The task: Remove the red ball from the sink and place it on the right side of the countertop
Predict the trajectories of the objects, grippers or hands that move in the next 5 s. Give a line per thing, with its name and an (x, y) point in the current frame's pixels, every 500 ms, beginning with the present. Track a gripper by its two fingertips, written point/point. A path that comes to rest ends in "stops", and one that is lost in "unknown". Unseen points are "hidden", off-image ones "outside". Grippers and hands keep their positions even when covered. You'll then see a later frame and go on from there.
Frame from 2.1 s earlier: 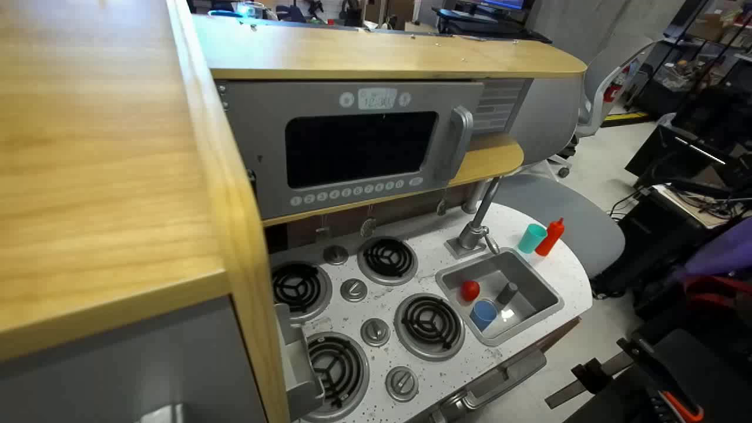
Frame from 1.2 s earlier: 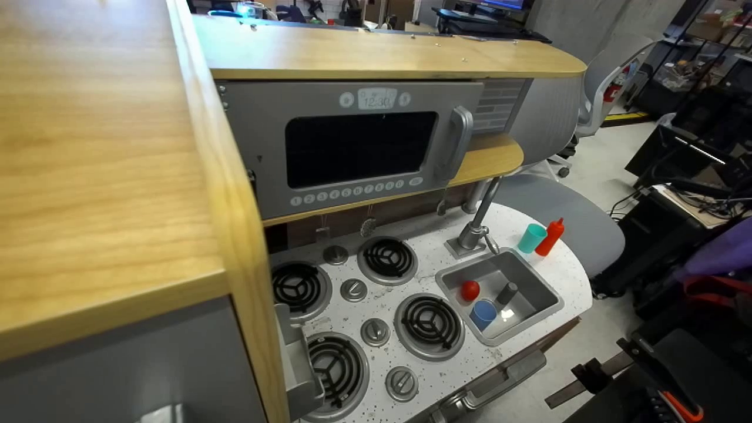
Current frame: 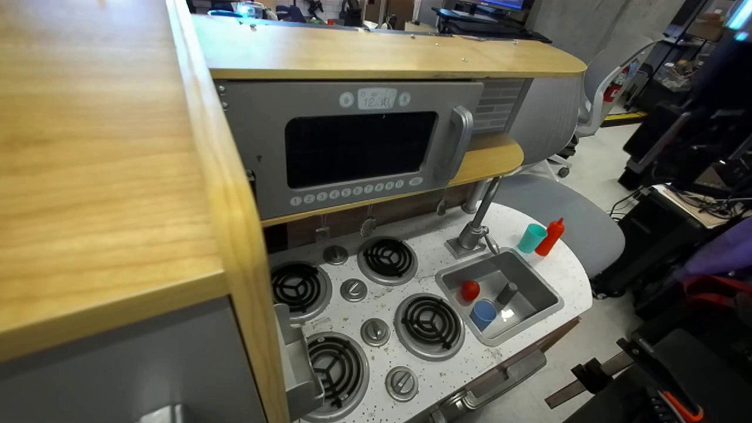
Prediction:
gripper: (679, 180)/(628, 185) (590, 203)/(548, 207) (554, 219)/(517, 226) (536, 243)/(503, 252) (514, 261)/(482, 271) (502, 265)/(471, 275) (498, 271)/(468, 282) (496, 275)/(467, 285) (493, 281)/(464, 292) (492, 284)/(463, 295) (485, 291)/(466, 298)

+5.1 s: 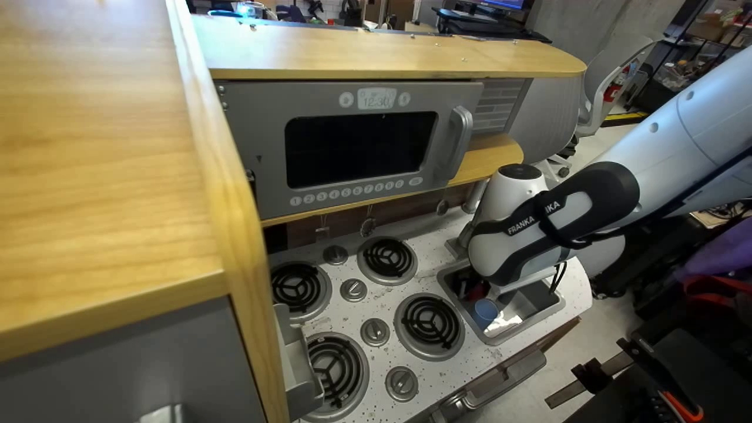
red ball: (474, 291) (476, 288) (481, 276) (505, 266) (538, 263) (571, 260) (586, 271) (576, 273) (565, 273) stops
gripper: (484, 291)/(467, 298) (484, 291)/(469, 297) (490, 278)/(474, 284) (513, 269)/(496, 275) (550, 261)/(531, 264) (583, 265)/(563, 267) (599, 277)/(578, 278) (585, 282)/(566, 283) (577, 279)/(557, 280) (578, 268)/(542, 270) (583, 260)/(545, 258)

